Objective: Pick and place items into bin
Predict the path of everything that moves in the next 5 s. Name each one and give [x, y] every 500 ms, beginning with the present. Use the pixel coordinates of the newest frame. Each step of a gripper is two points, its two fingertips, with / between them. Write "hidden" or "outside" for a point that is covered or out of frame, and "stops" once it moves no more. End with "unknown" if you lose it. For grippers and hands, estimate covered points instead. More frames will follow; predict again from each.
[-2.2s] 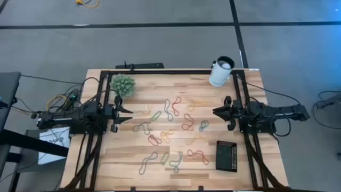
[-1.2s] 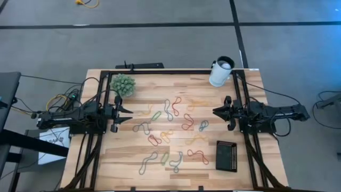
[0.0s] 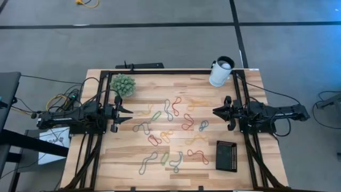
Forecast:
robot's left gripper: [133, 113]/[133, 118] [133, 113]/[133, 118] [133, 113]/[133, 118] [133, 113]/[133, 118] [133, 113]/[132, 117] [132, 104]/[133, 108] [133, 105]/[133, 109] [132, 107]/[132, 111] [129, 97]/[130, 101] [133, 97]/[134, 101] [134, 98]/[136, 102]
robot's right gripper: [213, 112]/[212, 110] [213, 112]/[212, 110] [213, 112]/[212, 110] [213, 112]/[212, 110] [213, 112]/[212, 110] [218, 105]/[218, 103] [219, 105]/[219, 103] [219, 102]/[219, 99] [213, 97]/[214, 95] [196, 102]/[197, 100] [197, 100]/[197, 98]

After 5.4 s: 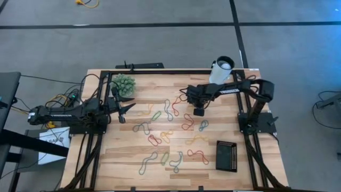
yellow rubber band: [198, 105] [198, 105] [198, 105] hidden hidden hidden hidden [227, 150] [224, 149] [225, 145] [223, 147]
robot's right gripper: [196, 104]/[197, 102] [197, 104]/[197, 103] [197, 103]/[197, 103] [207, 109]/[207, 109] [221, 122]/[221, 122] [227, 135]/[227, 135] [229, 146]/[229, 146] [232, 147]/[232, 147] [232, 150]/[232, 150] [229, 146]/[229, 146] [227, 143]/[227, 143]

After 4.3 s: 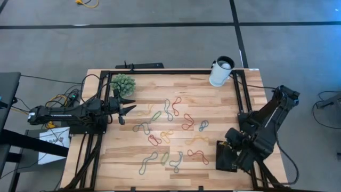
yellow rubber band: [197, 140] [197, 140] [197, 140] [197, 140] [197, 140] [197, 140] [197, 140] [197, 140] [197, 140] [208, 144] [221, 148]
robot's right gripper: [230, 140]/[230, 140] [228, 144]/[228, 144] [225, 144]/[226, 144] [216, 140]/[218, 137] [201, 134]/[202, 132] [203, 138]/[204, 136] [202, 137]/[203, 135] [202, 141]/[203, 139] [202, 140]/[202, 140] [215, 145]/[215, 145] [235, 150]/[235, 150]

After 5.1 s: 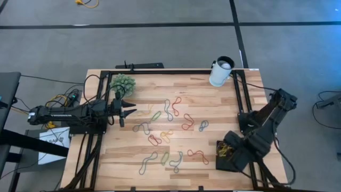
robot's right gripper: [236, 151]/[236, 151] [231, 152]/[231, 152] [230, 150]/[230, 150] [236, 152]/[236, 152] [239, 152]/[239, 152] [230, 146]/[231, 146] [230, 149]/[232, 146] [221, 145]/[222, 143] [186, 128]/[187, 125] [168, 127]/[168, 125] [169, 133]/[169, 131]

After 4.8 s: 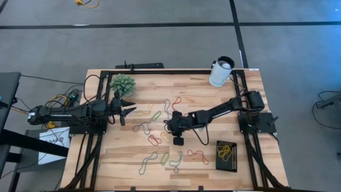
yellow rubber band: [166, 136] [166, 136] [166, 136] [179, 137] [199, 139] [220, 141] [222, 147] stops
robot's left gripper: [136, 104]/[137, 107] [136, 104]/[137, 107] [136, 104]/[137, 108] [136, 105]/[136, 108] [136, 105]/[136, 108] [136, 105]/[136, 108] [136, 105]/[136, 108] [136, 105]/[136, 108] [135, 104]/[136, 108] [135, 97]/[136, 101] [144, 97]/[146, 101]
robot's right gripper: [168, 132]/[168, 130] [168, 133]/[168, 131] [168, 135]/[168, 133] [171, 136]/[171, 136] [199, 135]/[199, 135] [223, 137]/[223, 137] [225, 148]/[225, 148] [228, 146]/[228, 145] [225, 146]/[226, 144] [195, 123]/[196, 121] [199, 95]/[200, 92]

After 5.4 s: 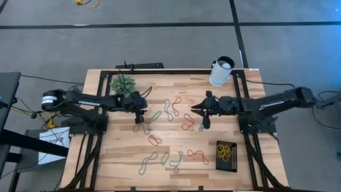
yellow rubber band: [146, 111] [146, 111] [147, 111] [154, 114] [165, 119] [166, 120] [166, 119] [166, 119] [173, 122] [198, 133] [221, 143]
robot's left gripper: [147, 108]/[148, 111] [148, 111]/[149, 115] [146, 112]/[147, 115] [153, 118]/[153, 118] [168, 121]/[168, 121] [167, 120]/[167, 120] [167, 120]/[167, 120] [167, 120]/[167, 120] [167, 118]/[167, 120] [166, 111]/[167, 115] [166, 111]/[167, 114]
robot's right gripper: [191, 111]/[191, 109] [182, 115]/[183, 113] [182, 114]/[182, 112] [182, 114]/[182, 112] [174, 118]/[175, 115] [166, 122]/[167, 117] [166, 121]/[167, 118] [166, 119]/[166, 119] [168, 121]/[168, 121] [200, 131]/[200, 131] [230, 148]/[230, 148]

